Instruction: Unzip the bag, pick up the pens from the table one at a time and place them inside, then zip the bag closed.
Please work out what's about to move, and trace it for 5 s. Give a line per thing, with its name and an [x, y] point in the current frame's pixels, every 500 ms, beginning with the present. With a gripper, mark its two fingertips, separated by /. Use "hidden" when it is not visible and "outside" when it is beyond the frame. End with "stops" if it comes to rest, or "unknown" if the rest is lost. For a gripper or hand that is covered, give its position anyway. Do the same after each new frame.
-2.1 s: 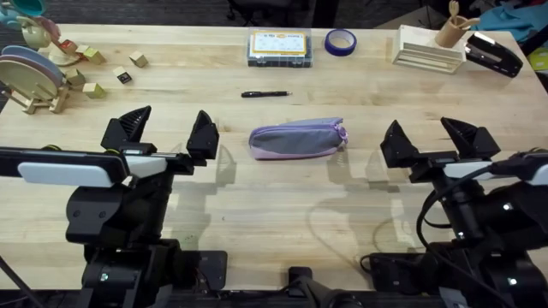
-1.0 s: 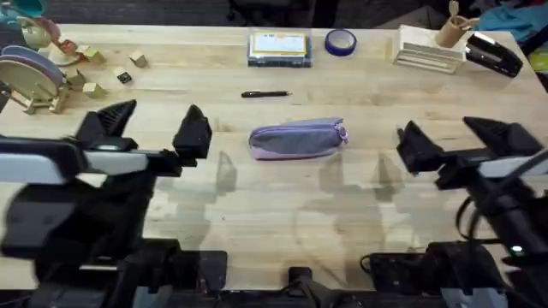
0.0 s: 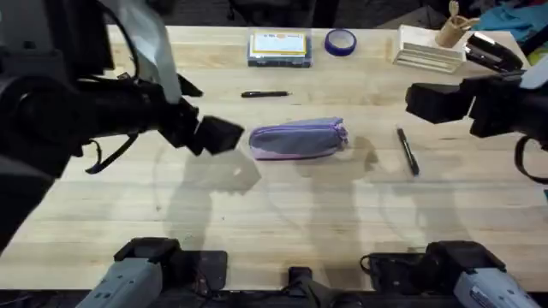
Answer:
robot's left gripper: [204, 91]/[239, 120] [233, 102]/[247, 144] [240, 103]/[252, 141] [253, 111]/[263, 142] [270, 133]/[270, 133] stops
robot's right gripper: [413, 85]/[464, 79] [412, 85]/[462, 79] [411, 84]/[462, 78] [411, 84]/[462, 78] [389, 112]/[430, 107] [353, 123]/[378, 114] [349, 127]/[374, 117] [336, 136]/[357, 122] [336, 135]/[343, 130] [340, 132]/[340, 132] [339, 125]/[339, 125]

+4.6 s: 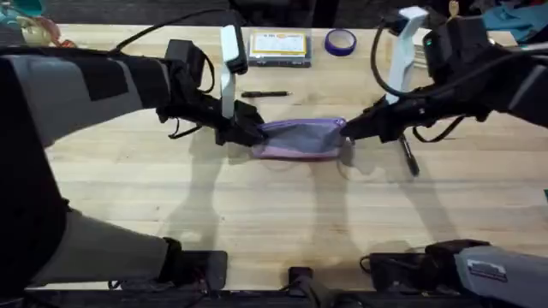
purple mesh pencil case: [298, 139] [296, 136] [290, 132] [287, 128] [287, 123] [290, 120] [283, 119] [268, 115] [275, 115] [297, 133] [301, 137]
robot's left gripper: [270, 132]/[270, 132] [269, 132]/[269, 132] [265, 131]/[265, 131] [263, 130]/[263, 130] [263, 129]/[263, 129] [266, 130]/[266, 130] [264, 130]/[264, 130] [258, 131]/[258, 131] [260, 131]/[260, 131] [271, 132]/[271, 132] [271, 132]/[271, 132]
robot's right gripper: [342, 128]/[342, 128] [335, 125]/[335, 125] [305, 122]/[305, 122] [300, 120]/[300, 120] [307, 94]/[307, 94] [315, 84]/[315, 84] [292, 83]/[292, 83] [249, 81]/[249, 81] [260, 84]/[261, 82] [320, 89]/[356, 40] [343, 115]/[378, 68]

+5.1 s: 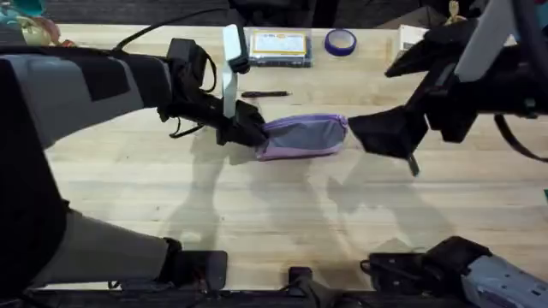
robot's right gripper: [349, 114]/[385, 70] [367, 120]/[398, 90] [354, 119]/[379, 95] [343, 127]/[365, 105] [335, 127]/[351, 108] [338, 123]/[344, 115] [340, 120]/[341, 118] [342, 119]/[342, 119] [310, 109]/[310, 109] [252, 123]/[252, 123] [272, 121]/[281, 98]

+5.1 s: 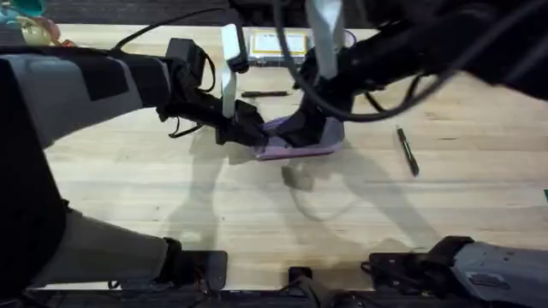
robot's right gripper: [276, 124]/[292, 85] [293, 121]/[316, 76] [289, 95]/[332, 94] [278, 104]/[323, 107] [274, 111]/[318, 119] [278, 116]/[308, 124] [289, 117]/[299, 120] [294, 119]/[295, 119] [266, 117]/[266, 117] [251, 121]/[254, 121] [272, 131]/[313, 113]

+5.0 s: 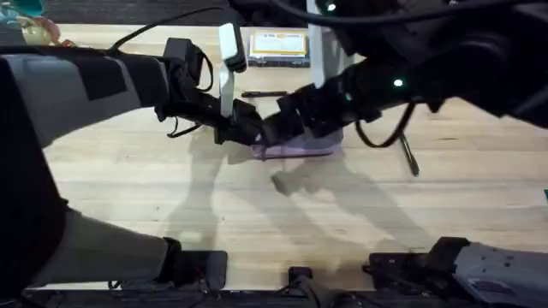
robot's left gripper: [270, 131]/[270, 131] [267, 115]/[274, 146] [250, 109]/[260, 144] [233, 104]/[247, 145] stops
robot's right gripper: [272, 131]/[313, 113] [292, 139]/[323, 100] [327, 128]/[350, 85] [342, 115]/[347, 61] [334, 94]/[334, 93] [312, 122]/[312, 122] [304, 117]/[304, 116] [300, 131]/[300, 131] [304, 148]/[297, 116] [343, 123]/[352, 87] [407, 93]/[441, 73]

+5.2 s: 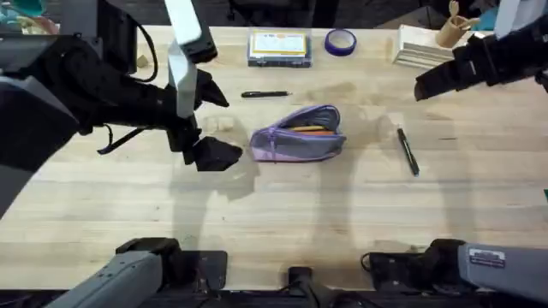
black pen: [408, 152] [408, 152] [408, 152] [408, 152] [408, 152] [402, 148] [380, 119] [350, 91] hidden hidden hidden
robot's right gripper: [418, 92]/[457, 83] [415, 95]/[455, 90] [406, 107]/[446, 105] [383, 137]/[417, 133] [382, 137]/[413, 134] [399, 131]/[399, 131] [394, 57]/[394, 57] [318, 75]/[318, 75] [304, 113]/[304, 113] [299, 131]/[299, 131] [282, 133]/[282, 133]

